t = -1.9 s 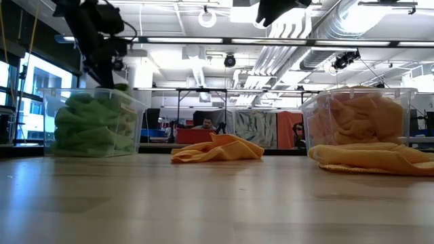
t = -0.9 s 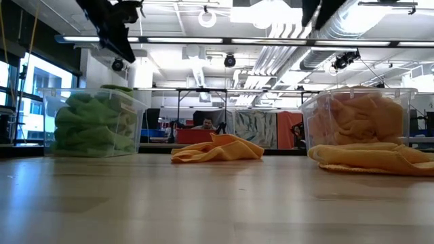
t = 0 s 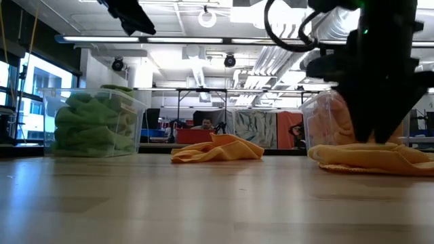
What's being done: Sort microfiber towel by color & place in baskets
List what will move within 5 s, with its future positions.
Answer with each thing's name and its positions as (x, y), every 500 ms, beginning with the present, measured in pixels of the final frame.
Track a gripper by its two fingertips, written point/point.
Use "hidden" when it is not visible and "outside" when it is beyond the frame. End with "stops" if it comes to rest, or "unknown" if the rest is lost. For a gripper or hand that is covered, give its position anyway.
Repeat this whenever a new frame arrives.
orange microfiber towel: (376, 159) (376, 160) (369, 157) (337, 133) (277, 58) (266, 36) (275, 29) (299, 33) (323, 37) (340, 76) (350, 87)
robot's left gripper: (154, 33)/(153, 29) (164, 37)/(162, 33) (175, 28)/(175, 28) (146, 38)/(146, 38) (119, 45)/(119, 45) (105, 44)/(105, 44) (98, 50)/(98, 50) stops
robot's right gripper: (362, 140)/(378, 140) (370, 172)/(386, 172) (361, 167)/(364, 167) (318, 116)/(319, 116) (291, 4)/(291, 4) outside outside outside outside (352, 57)/(352, 57) (388, 86)/(388, 86)

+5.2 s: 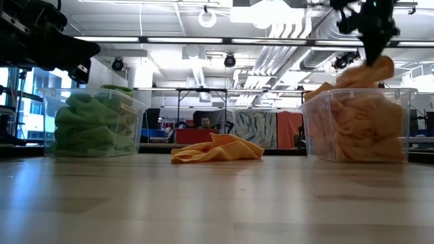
orange microfiber towel: (353, 84) (351, 95) (349, 107) (347, 118) (349, 115) (351, 113) (352, 106) (353, 100) stops
orange microfiber towel: (219, 150) (219, 150) (219, 150) (219, 150) (219, 150) (219, 150) (219, 150) (219, 150) (219, 150) (219, 150) (232, 137)
robot's right gripper: (373, 67)/(373, 67) (353, 36)/(353, 36) (349, 105)/(349, 105) (347, 137)/(347, 137) (351, 143)/(351, 143) (349, 126)/(351, 127) (338, 80)/(341, 82) (331, 69)/(335, 72) (280, 72)/(282, 75) (242, 83)/(245, 86) (224, 128)/(228, 129)

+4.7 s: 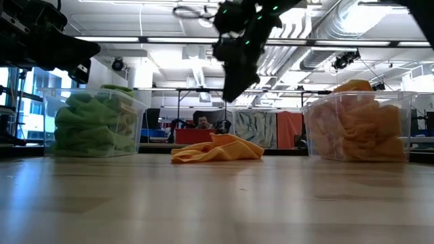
orange microfiber towel: (353, 100) (353, 100) (353, 100) (353, 100) (353, 100) (353, 101) (354, 102) (354, 104) (354, 106) (354, 113) (351, 124)
orange microfiber towel: (219, 150) (241, 128) (262, 106) (284, 83) (313, 67) (338, 56) (347, 60) (345, 79) (349, 91) (349, 102) (344, 117)
robot's right gripper: (227, 97)/(231, 99) (228, 146)/(232, 145) (239, 112)/(239, 112) (275, 17)/(275, 17) outside outside outside (326, 34)/(326, 34) (348, 77)/(348, 77) (352, 107)/(352, 107) (351, 143)/(351, 143)

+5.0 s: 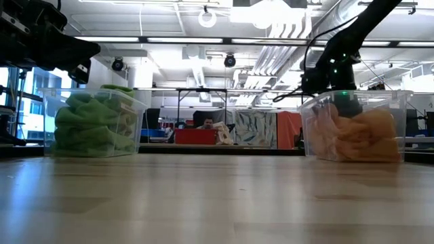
orange microfiber towel: (351, 124) (343, 125) (356, 116) (361, 114) (361, 114) (360, 116) (359, 119) (365, 120) (356, 119) stops
orange microfiber towel: (344, 117) (338, 117) (354, 104) (358, 102) (358, 102) (356, 105) (355, 107) (360, 109) (352, 109) stops
clear plastic bin of orange towels: (355, 125) (344, 125) (356, 124) (361, 123) (361, 124) (359, 125) (358, 125) (363, 126) (354, 127) stops
robot's right gripper: (351, 143)/(351, 143) (342, 147)/(342, 147) (357, 117)/(357, 116) (346, 93)/(349, 93) (356, 98)/(357, 98) (363, 125)/(363, 125) (359, 125)/(359, 125) (398, 123)/(398, 123) (370, 112)/(370, 112) (332, 58)/(332, 58) (290, 42)/(290, 42)

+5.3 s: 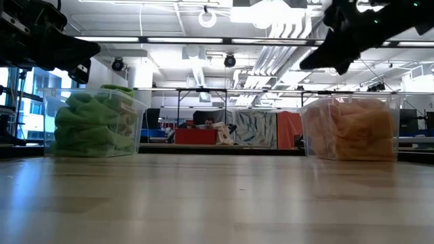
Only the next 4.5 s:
robot's right gripper: (299, 64)/(299, 64) (324, 61)/(324, 61) (343, 50)/(343, 50) (348, 69)/(348, 69) stops

